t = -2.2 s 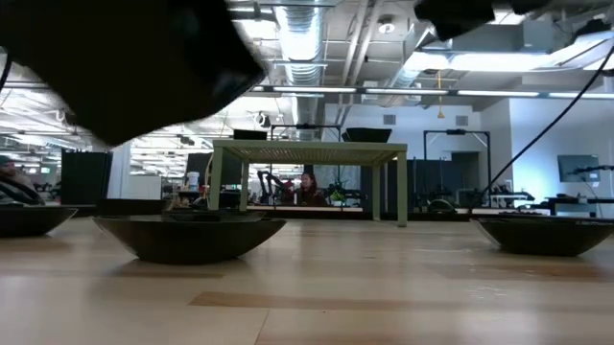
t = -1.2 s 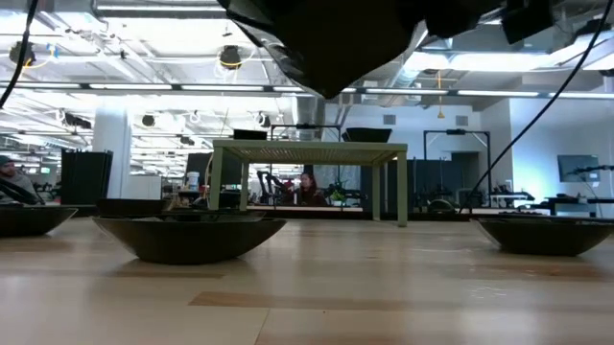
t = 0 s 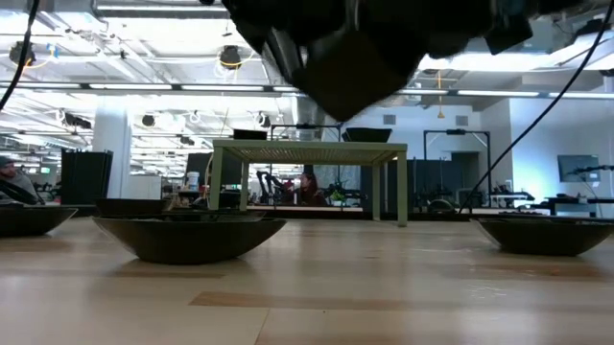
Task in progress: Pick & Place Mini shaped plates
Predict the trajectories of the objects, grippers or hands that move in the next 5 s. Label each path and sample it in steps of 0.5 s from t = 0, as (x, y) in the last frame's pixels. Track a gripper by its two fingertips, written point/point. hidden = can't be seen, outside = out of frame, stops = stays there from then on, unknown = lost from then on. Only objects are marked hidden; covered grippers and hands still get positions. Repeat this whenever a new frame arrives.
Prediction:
black square mini bowl: (345, 62) (382, 93) (377, 70) (369, 98) (369, 116) (371, 122) (371, 127) (370, 132) stops
robot's left gripper: (342, 32)/(337, 14) (351, 36)/(353, 20) (351, 36)/(352, 19) (353, 37)/(355, 21) (354, 36)/(356, 20) (354, 36)/(356, 20) (354, 36)/(356, 20) (355, 34)/(358, 18) (353, 26)/(356, 6) (354, 22)/(357, 1) (354, 22)/(357, 1)
robot's right gripper: (363, 24)/(361, 25) (393, 75)/(392, 75) (359, 57)/(359, 57) (353, 97)/(353, 97) (358, 119)/(358, 119) (361, 120)/(361, 120) (359, 115)/(358, 115) (458, 87)/(455, 92) outside outside outside

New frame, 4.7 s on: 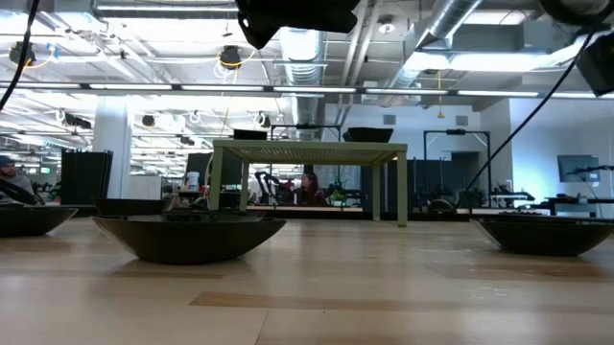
black square mini bowl: hidden hidden hidden hidden (595, 10) (506, 56) (406, 90) (374, 97) (370, 103) (370, 134) (370, 134)
robot's left gripper: (354, 22)/(357, 1) (354, 22)/(357, 1) (355, 20)/outside (356, 19)/outside (357, 17)/outside (367, 1)/outside outside outside stops
robot's right gripper: outside outside outside outside outside (531, 82)/(531, 82) (403, 80)/(403, 79) (373, 96)/(373, 96) (370, 97)/(370, 97) (372, 104)/(371, 103) (386, 102)/(385, 102)

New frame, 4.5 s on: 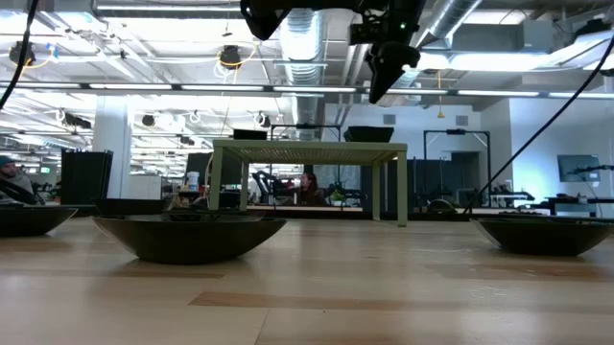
black oval mini plate: (545, 236) (545, 236) (545, 236) (545, 236) (545, 236) (545, 236) (547, 234) (551, 229) (556, 224) (534, 222) (498, 184)
robot's right gripper: (372, 104)/(371, 103) (386, 102)/(385, 102) (502, 44)/(492, 50) outside outside outside/(587, 213) (604, 222)/(576, 217) (612, 224)/(583, 220) (612, 238)/(584, 233) (590, 258)/(575, 254) (567, 190)/(566, 190)

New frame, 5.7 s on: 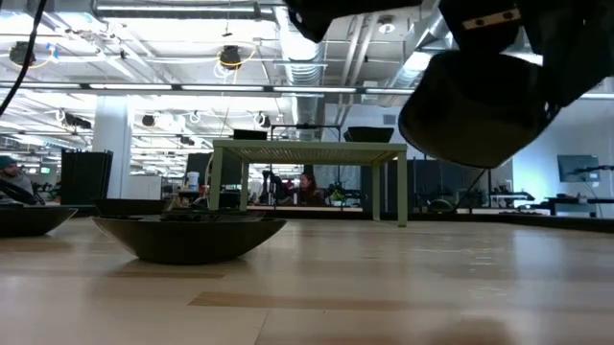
black oval mini plate: (477, 109) (458, 77) (443, 65) (402, 65) (362, 65) (331, 80) (307, 104) (311, 124) (316, 138) stops
robot's left gripper: outside (409, 19)/outside (410, 22)/outside (407, 8)/outside outside outside outside outside outside outside (232, 38)/(219, 22)
robot's right gripper: (559, 99)/(559, 99) (535, 74)/(535, 74) (525, 50)/(525, 50) (519, 48)/(519, 48) (441, 66)/(440, 66) (313, 38)/(313, 38) (313, 100)/(313, 100) (319, 128)/(319, 128) (319, 128)/(318, 125) (336, 30)/(333, 31) outside

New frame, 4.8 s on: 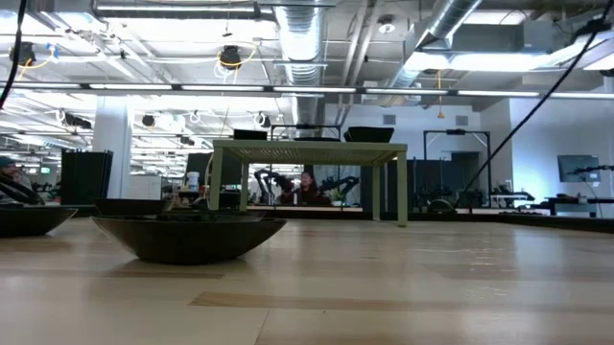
black oval mini plate: (212, 222) (212, 222) (220, 200) (230, 171) (272, 103) (321, 57) (316, 107) (316, 122) (316, 134) stops
robot's left gripper: outside (206, 142)/(199, 145) (173, 219)/(167, 227) (178, 228)/(176, 230) (267, 82)/(267, 82) (309, 72)/(309, 72) (307, 126)/(307, 126) (304, 128)/(304, 129) (306, 121)/(307, 127) (323, 76)/(327, 87) (303, 110)/(308, 116)
robot's right gripper: outside (507, 22)/(495, 27) (489, 70)/(479, 73) (488, 69)/(479, 72) (463, 83)/(457, 85) (459, 86)/(451, 89) stops

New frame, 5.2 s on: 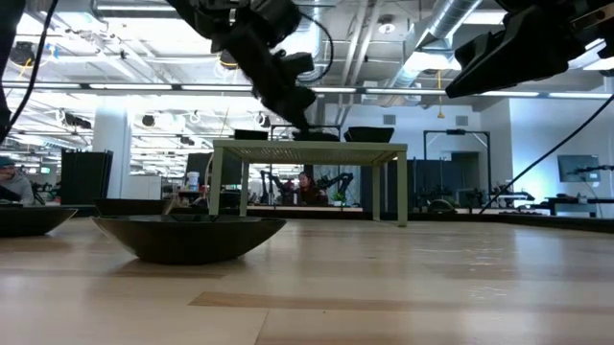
black oval mini plate: (190, 240) (190, 240) (190, 240) (190, 240) (205, 238) (211, 237) (217, 237) (248, 195) (342, 31) (319, 97) (318, 118)
robot's left gripper: (302, 124)/(307, 128) (320, 112)/(324, 115) (307, 59)/(302, 41) (109, 190)/(61, 186) (148, 187)/(114, 189) (162, 174)/(132, 181) (168, 238)/(142, 254) (210, 209)/(210, 210) (337, 26)/(337, 26) (317, 97)/(317, 97) (316, 120)/(316, 120)
robot's right gripper: (455, 89)/(448, 92) (455, 90)/(448, 93) (457, 94)/(450, 96) (452, 86)/(445, 89) (452, 85)/(445, 88) (453, 86)/(446, 90) (458, 87)/(450, 91) (459, 86)/(452, 90) (451, 90)/(444, 94) (433, 99)/(429, 102) (430, 102)/(426, 104)

